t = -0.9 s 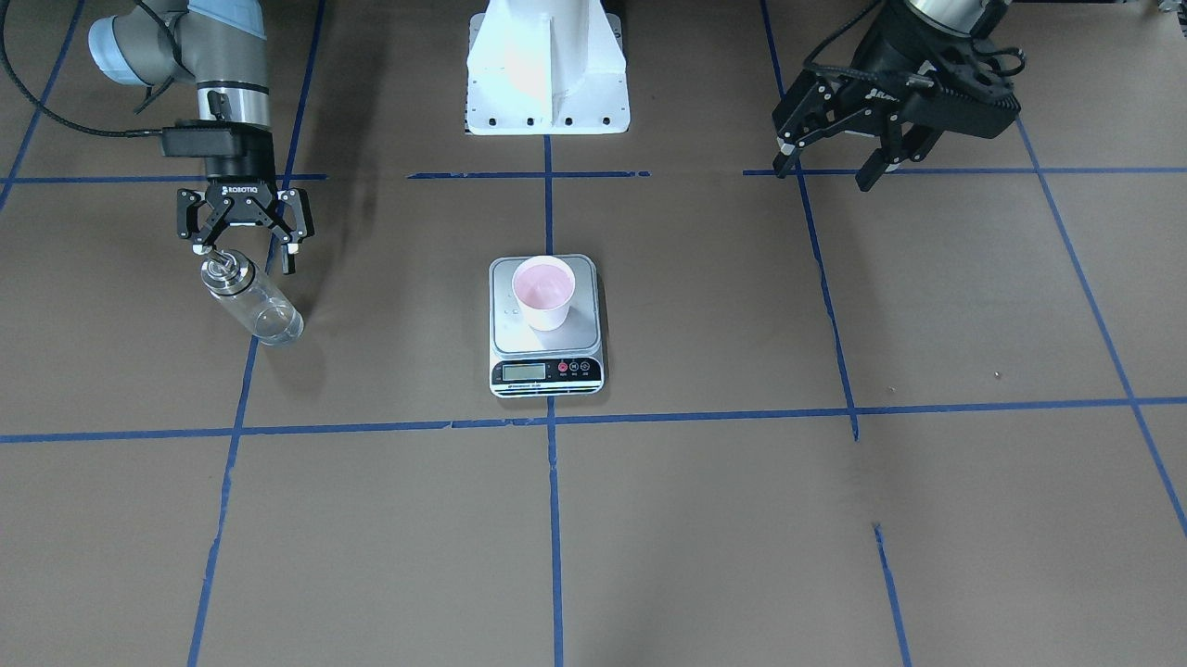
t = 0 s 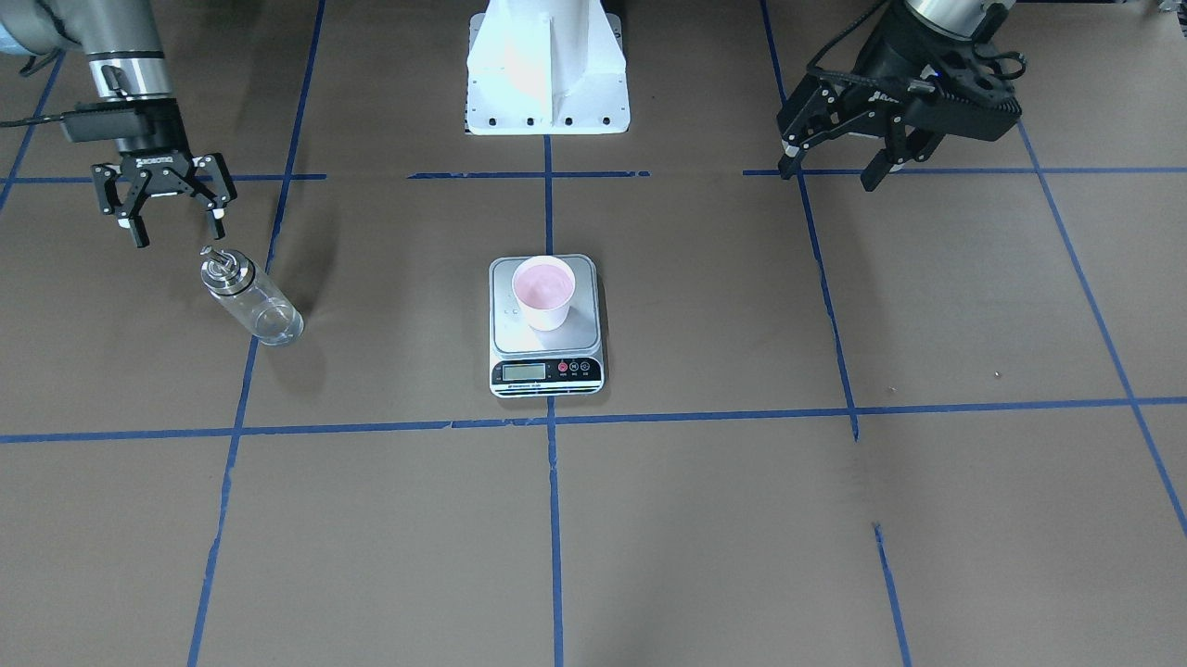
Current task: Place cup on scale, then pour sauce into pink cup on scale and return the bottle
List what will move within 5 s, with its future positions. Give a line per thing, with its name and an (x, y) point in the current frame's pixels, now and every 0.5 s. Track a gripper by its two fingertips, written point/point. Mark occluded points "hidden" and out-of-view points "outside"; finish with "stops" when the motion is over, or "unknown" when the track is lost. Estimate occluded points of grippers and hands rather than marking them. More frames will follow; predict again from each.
robot's left gripper: (861, 186)/(785, 173) (864, 196)/(788, 186) (897, 220)/(819, 210) (1065, 255)/(976, 242) outside/(1185, 271) outside outside outside outside outside outside
robot's right gripper: (217, 240)/(146, 248) (138, 262)/(61, 272) (19, 288)/outside outside outside outside outside outside outside outside outside

